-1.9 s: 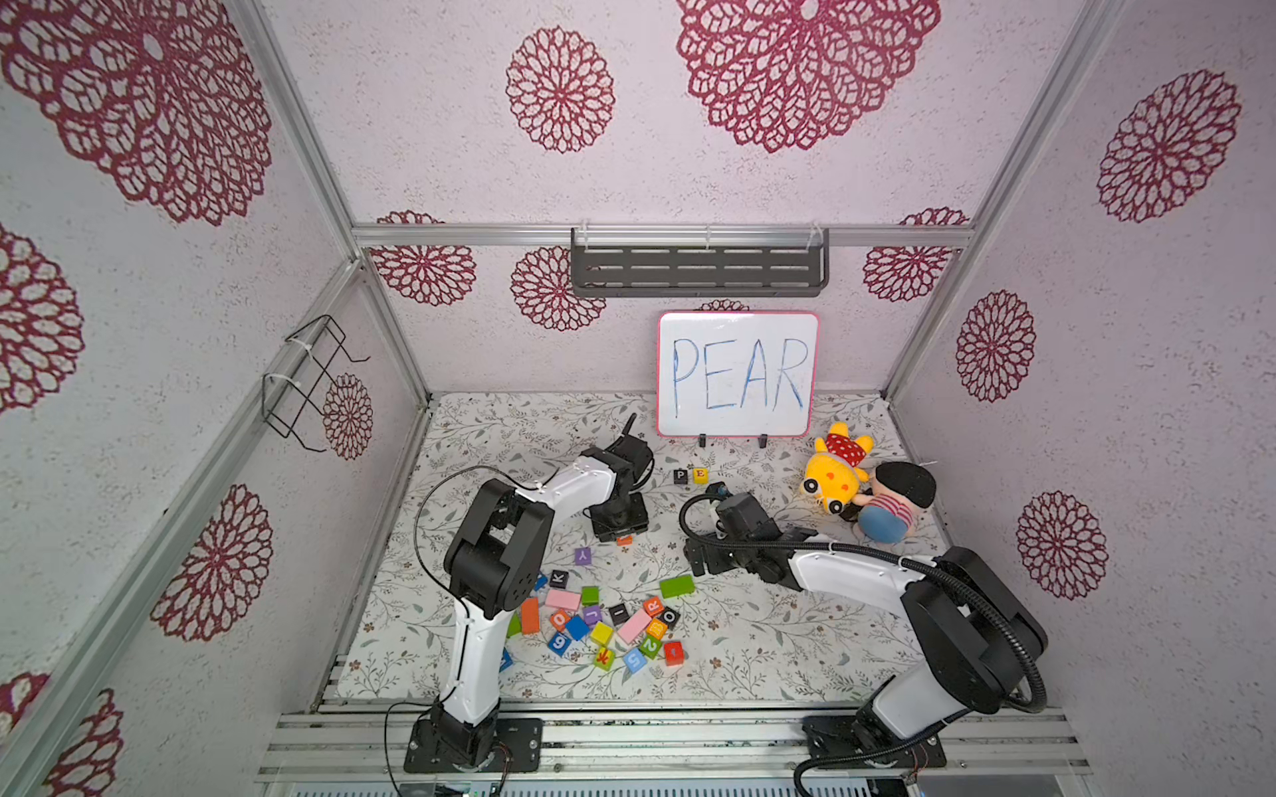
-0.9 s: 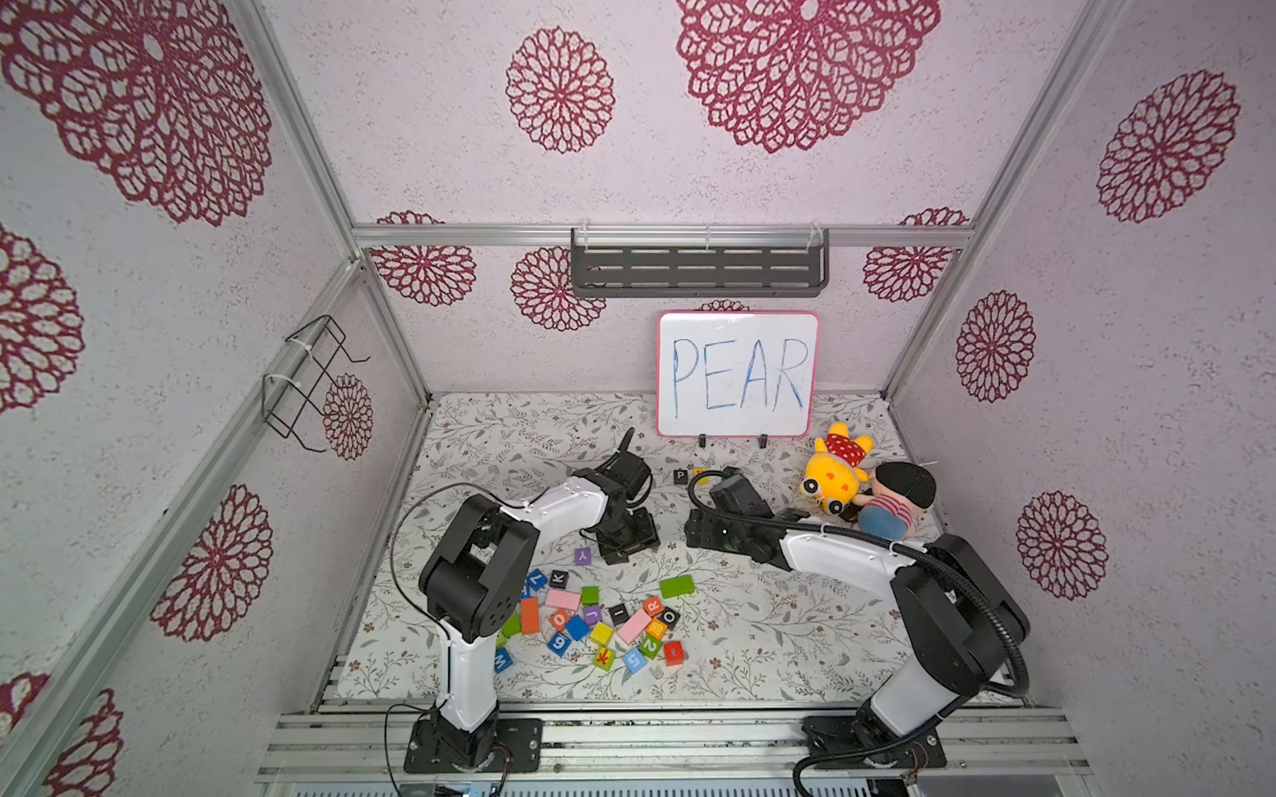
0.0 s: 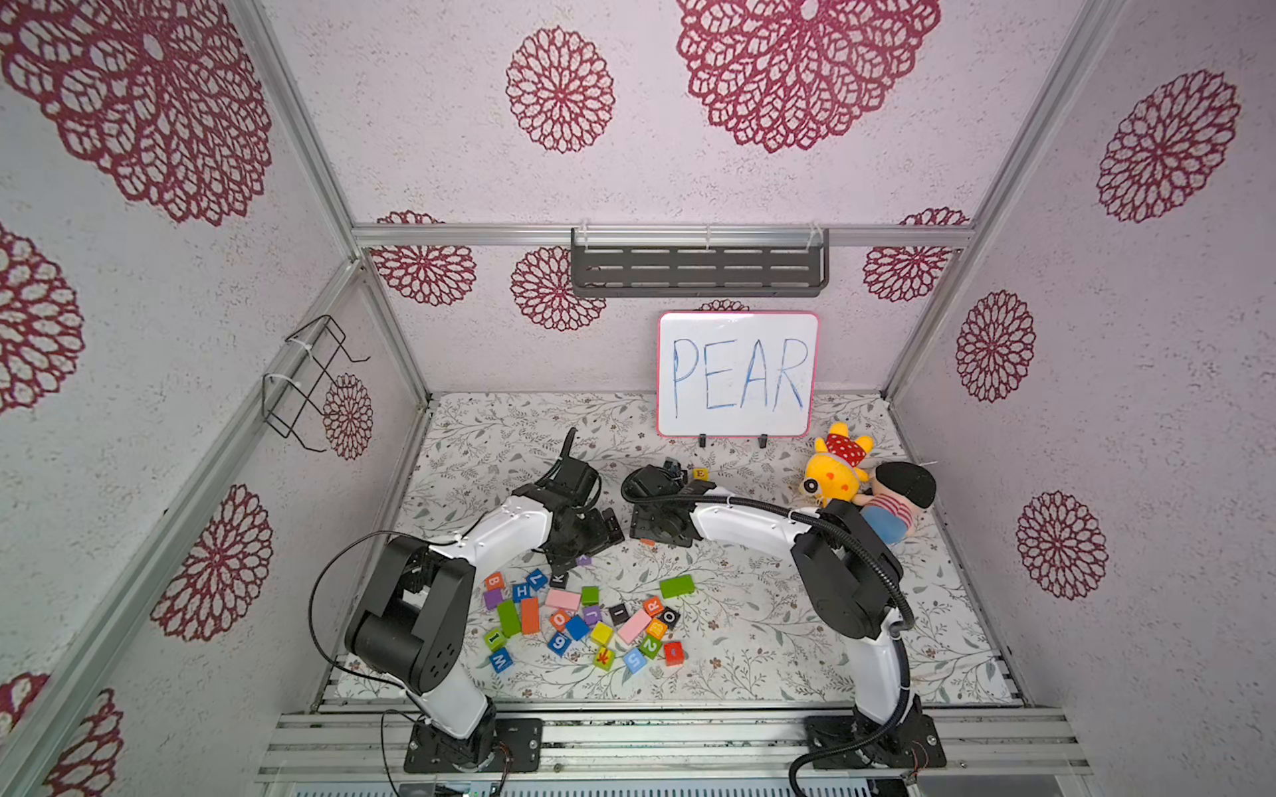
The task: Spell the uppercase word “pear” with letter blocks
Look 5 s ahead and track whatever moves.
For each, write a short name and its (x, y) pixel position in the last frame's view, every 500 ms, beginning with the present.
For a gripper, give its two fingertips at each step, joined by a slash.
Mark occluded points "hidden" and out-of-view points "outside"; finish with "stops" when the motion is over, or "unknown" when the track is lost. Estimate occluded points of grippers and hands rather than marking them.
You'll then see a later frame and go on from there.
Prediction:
robot's left gripper: (577, 563)/(619, 540) (574, 564)/(616, 541) (573, 566)/(616, 542) (573, 566)/(616, 543) (573, 565)/(616, 542) (578, 559)/(620, 535) (581, 554)/(623, 531) (610, 517)/(651, 496) stops
robot's right gripper: (639, 526)/(672, 532) (641, 532)/(668, 536) (646, 534)/(664, 536) (647, 534)/(663, 536) (644, 533)/(661, 535) (648, 533)/(662, 535) (661, 529)/(676, 530) (711, 493)/(725, 496) (720, 482)/(734, 484) (722, 484)/(735, 485) (721, 470)/(735, 471)

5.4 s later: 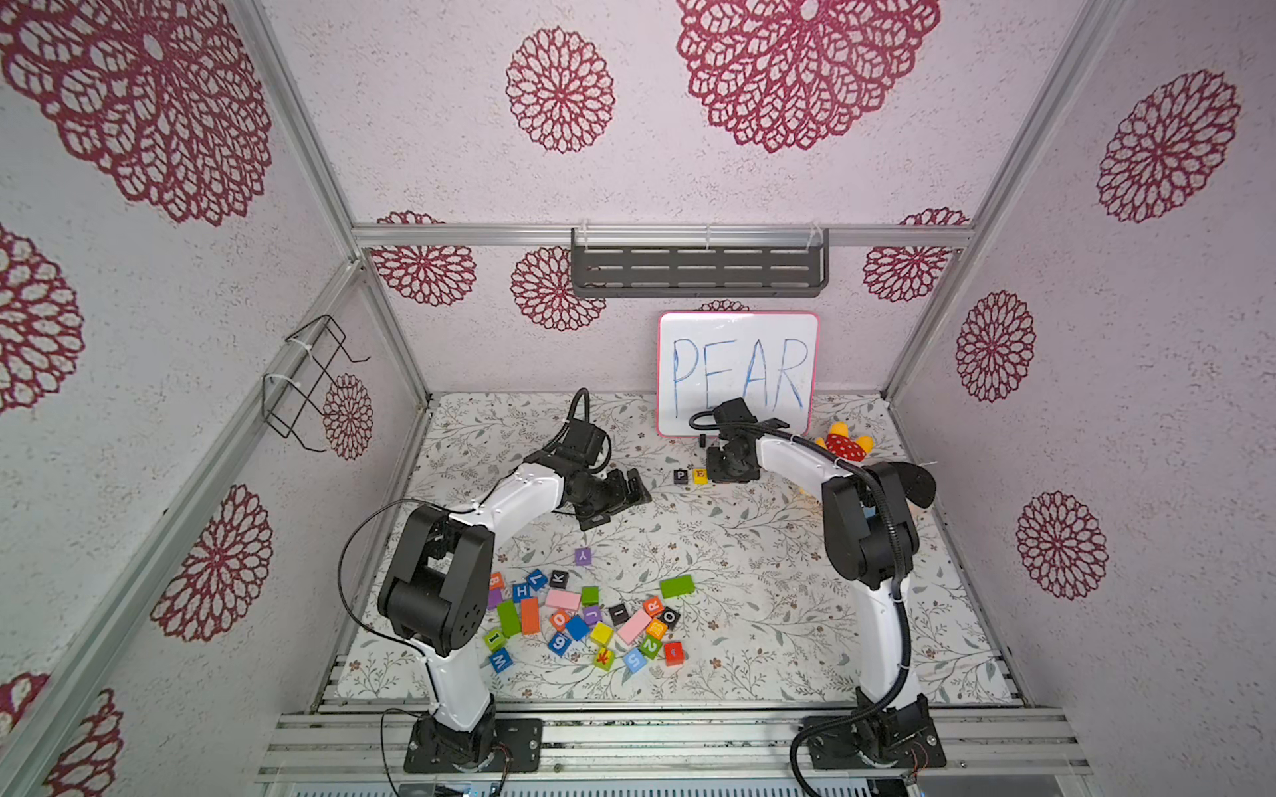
robot's left gripper: (610, 517)/(649, 498) (611, 517)/(650, 497) (611, 516)/(650, 496) (611, 516)/(650, 496) (611, 516)/(649, 497) (611, 513)/(650, 493) (609, 511)/(648, 491) (605, 528)/(646, 508) (589, 555)/(631, 532) (587, 558)/(629, 535) (565, 574)/(608, 548)
robot's right gripper: (716, 473)/(729, 474) (714, 473)/(726, 473) (716, 472)/(729, 473) (713, 471)/(726, 472) (712, 471)/(728, 473) (710, 466)/(729, 469) (709, 467)/(734, 470) (687, 525)/(715, 521) (677, 556)/(705, 549) (676, 556)/(701, 547) (653, 591)/(670, 574)

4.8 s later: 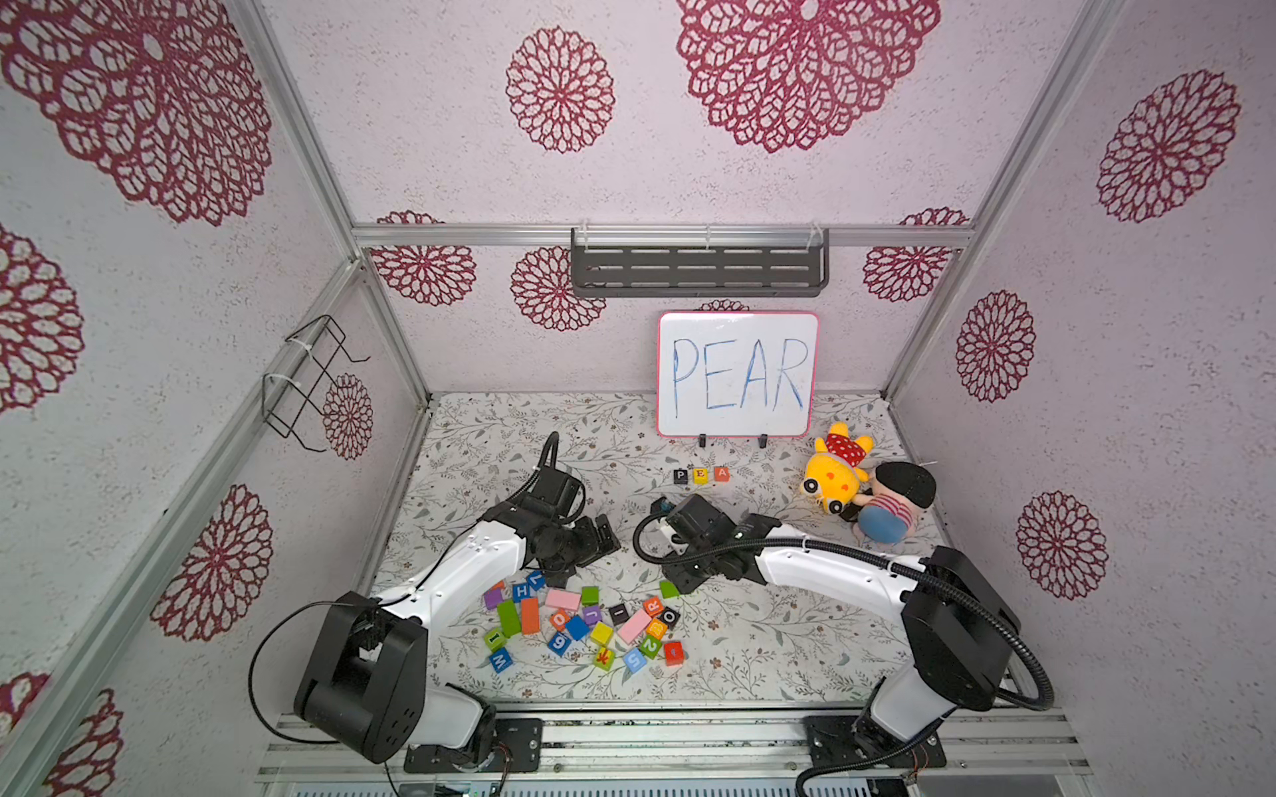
robot's left gripper: (576, 570)/(619, 545) (559, 578)/(601, 550) (556, 579)/(597, 550) (556, 582)/(597, 554) (557, 582)/(597, 553) (556, 584)/(597, 556) (555, 584)/(596, 555) (554, 583)/(594, 554) (555, 573)/(594, 543) (588, 504)/(626, 478) (609, 476)/(645, 452)
robot's right gripper: (665, 576)/(685, 562) (651, 606)/(665, 587) (658, 613)/(672, 592) (655, 614)/(670, 588) (645, 604)/(658, 582) (647, 602)/(655, 588) (642, 603)/(653, 588) (641, 602)/(651, 590) (642, 584)/(653, 574) (682, 514)/(695, 509) (725, 476)/(738, 474)

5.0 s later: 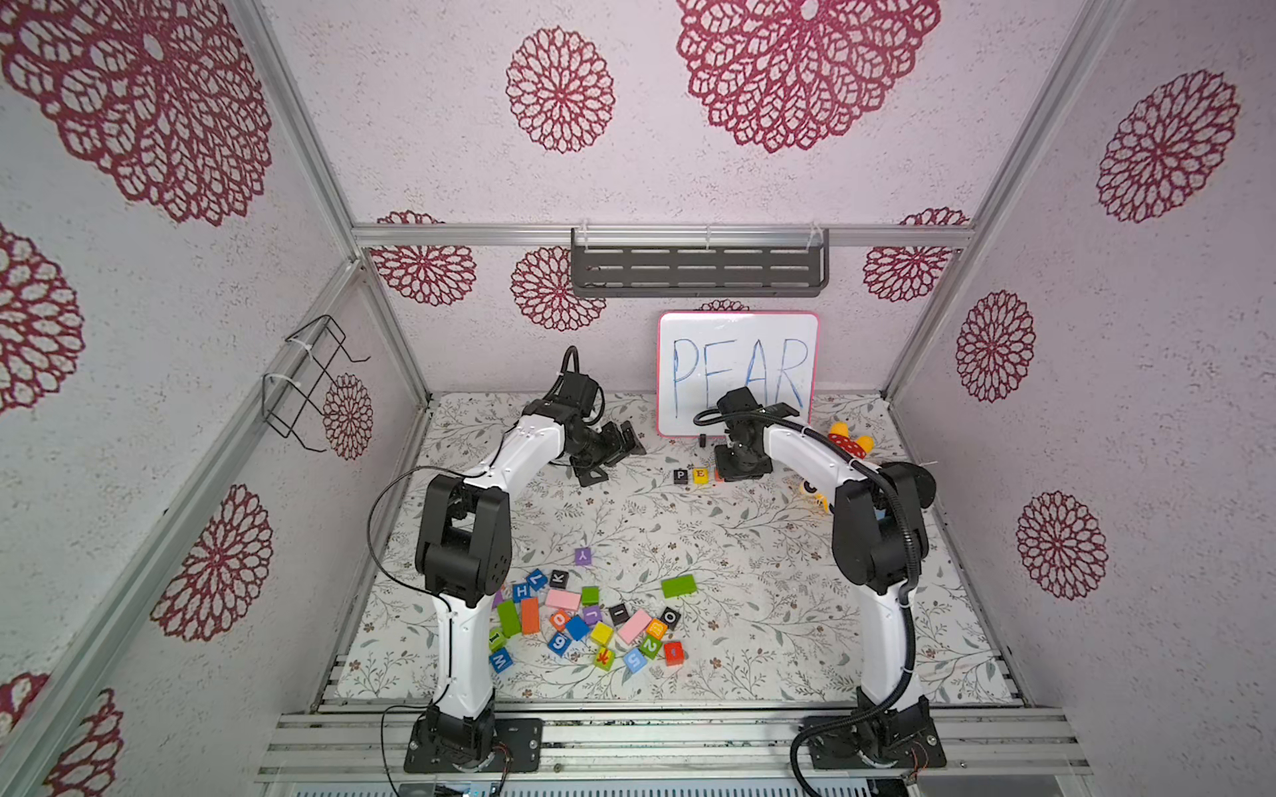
robot's left gripper: (609, 476)/(646, 452) (614, 469)/(650, 445) (615, 472)/(651, 448) (616, 472)/(651, 448) (616, 473)/(651, 449) (615, 474)/(651, 450) (615, 475)/(651, 450) (615, 478)/(650, 453) (615, 480)/(650, 455) (610, 479)/(646, 455) (565, 480)/(604, 460)

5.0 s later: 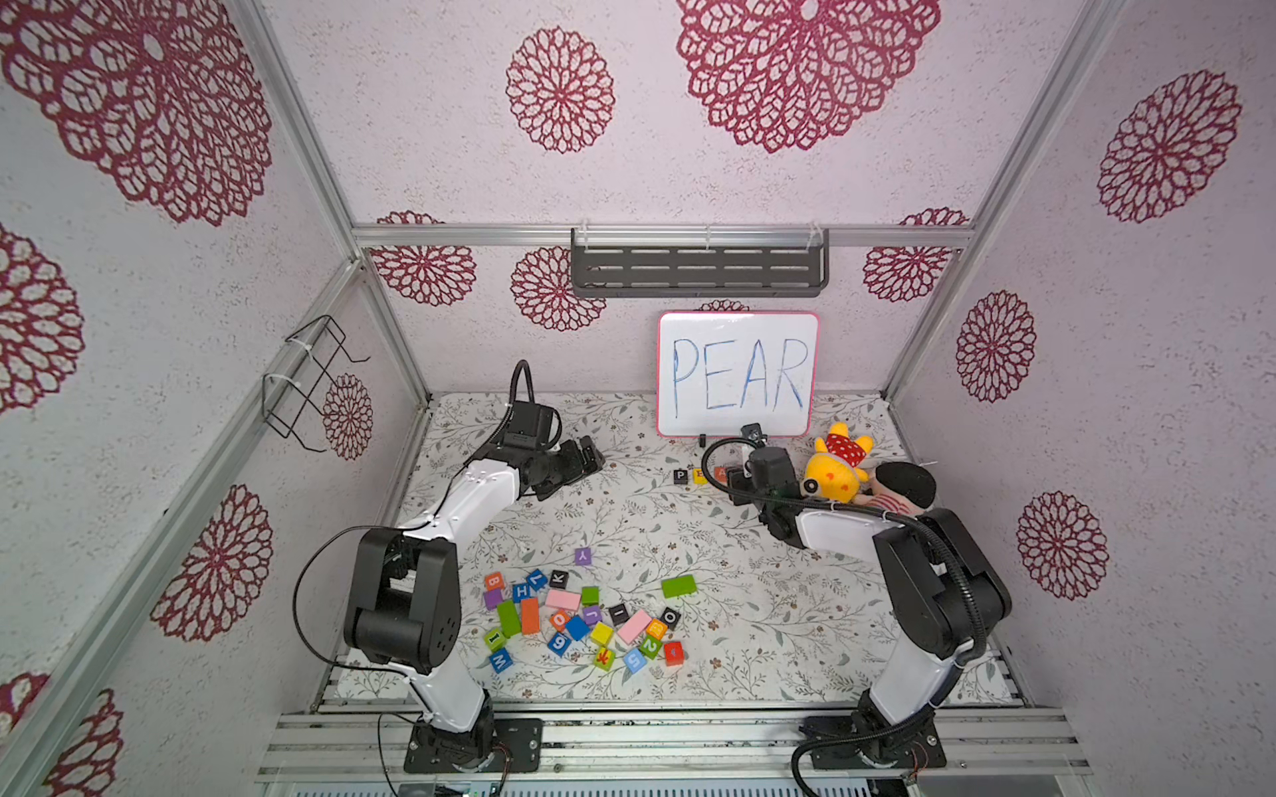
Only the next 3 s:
robot's left gripper: (565, 480)/(604, 460) (524, 498)/(571, 484) (473, 500)/(526, 494) (443, 503)/(493, 492) (444, 500)/(492, 490) stops
robot's right gripper: (731, 470)/(760, 465) (773, 482)/(806, 477) (819, 503)/(856, 504) (829, 504)/(864, 508) (821, 502)/(864, 506) stops

